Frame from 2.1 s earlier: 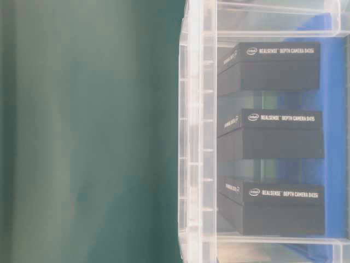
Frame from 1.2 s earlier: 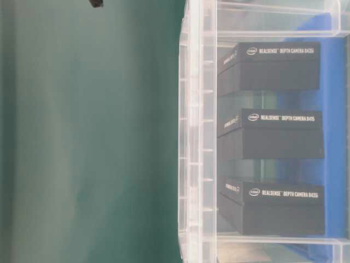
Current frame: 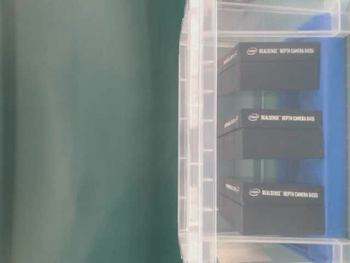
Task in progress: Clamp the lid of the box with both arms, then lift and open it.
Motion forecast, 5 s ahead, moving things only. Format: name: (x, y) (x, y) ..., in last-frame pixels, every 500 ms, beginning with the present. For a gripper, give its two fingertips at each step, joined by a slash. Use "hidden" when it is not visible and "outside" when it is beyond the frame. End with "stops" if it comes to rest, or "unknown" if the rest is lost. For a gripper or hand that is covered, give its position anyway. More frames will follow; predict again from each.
clear plastic box lid: (190, 138) (190, 138) (190, 138) (190, 138) (190, 138) (190, 138) (190, 138) (190, 138) (190, 138) (185, 138) (175, 138)
right gripper: outside outside outside outside outside (208, 1)/(208, 0) (209, 2)/(209, 0) (210, 5)/(210, 1) (211, 7)/(211, 2) (208, 6)/(208, 2) (200, 5)/(201, 1)

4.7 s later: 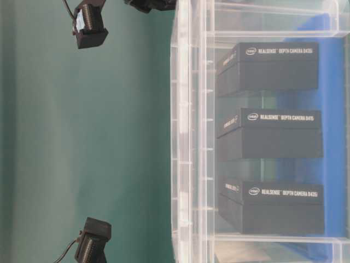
clear plastic box lid: (183, 138) (171, 137) (160, 139) (148, 142) (142, 143) (141, 143) (143, 141) (153, 138) (176, 137) (208, 136) (270, 137)
right gripper: (206, 6)/(206, 2) (197, 4)/(197, 1) (189, 6)/(189, 2) (178, 8)/(180, 2) outside outside outside outside outside outside outside

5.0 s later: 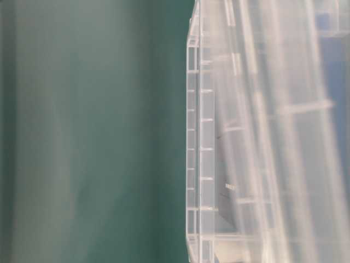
clear plastic box lid: (275, 137) (340, 138) hidden hidden hidden hidden hidden hidden hidden hidden hidden
left gripper: outside outside outside outside outside outside outside (48, 250)/(54, 255) (55, 251)/(62, 255) (63, 253)/(71, 256) (74, 256)/(80, 258)
right gripper: outside outside outside outside outside outside outside (45, 50)/(52, 45) (59, 37)/(65, 33) (74, 22)/(80, 20) (85, 15)/(91, 13)

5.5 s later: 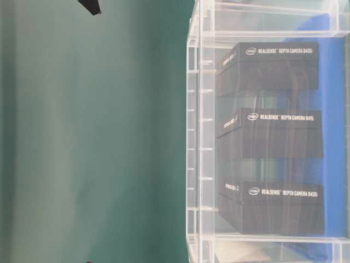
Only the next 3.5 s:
right gripper: (94, 15)/(100, 13) (94, 16)/(100, 14) (91, 20)/(98, 18) (89, 22)/(96, 20) stops

